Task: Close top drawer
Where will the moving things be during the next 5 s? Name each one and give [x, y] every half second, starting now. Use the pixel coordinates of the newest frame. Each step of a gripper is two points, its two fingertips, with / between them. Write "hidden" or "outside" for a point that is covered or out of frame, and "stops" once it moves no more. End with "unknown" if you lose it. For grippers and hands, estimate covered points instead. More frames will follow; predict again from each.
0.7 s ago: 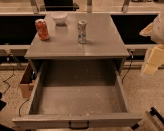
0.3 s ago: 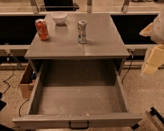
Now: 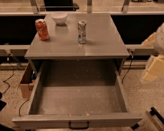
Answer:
gray drawer with black handle: [78, 93] [78, 93] [78, 93] [78, 93] [78, 93] [78, 93] [78, 93] [78, 93] [78, 90] [78, 86] [78, 81]
robot gripper with yellow fingers: [142, 44]/[143, 81] [150, 77]/[150, 92] [151, 107]/[151, 112] [147, 126]/[148, 129] [140, 128]/[141, 130] outside outside [109, 129]/[109, 130] [105, 126]/[105, 130] [101, 121]/[100, 127] [101, 112]/[100, 116]

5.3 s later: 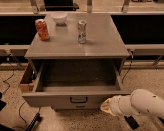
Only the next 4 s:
gray drawer with black handle: [78, 77] [78, 73] [78, 68] [78, 64] [78, 61] [78, 60] stops
robot gripper with yellow fingers: [101, 105]/[101, 109] [102, 100]/[102, 102] [104, 92]/[103, 95] [107, 86]/[106, 88] [110, 80]/[109, 82] [111, 80]/[110, 82] [112, 80]/[111, 82] [121, 87]/[120, 91] [130, 94]/[130, 100]

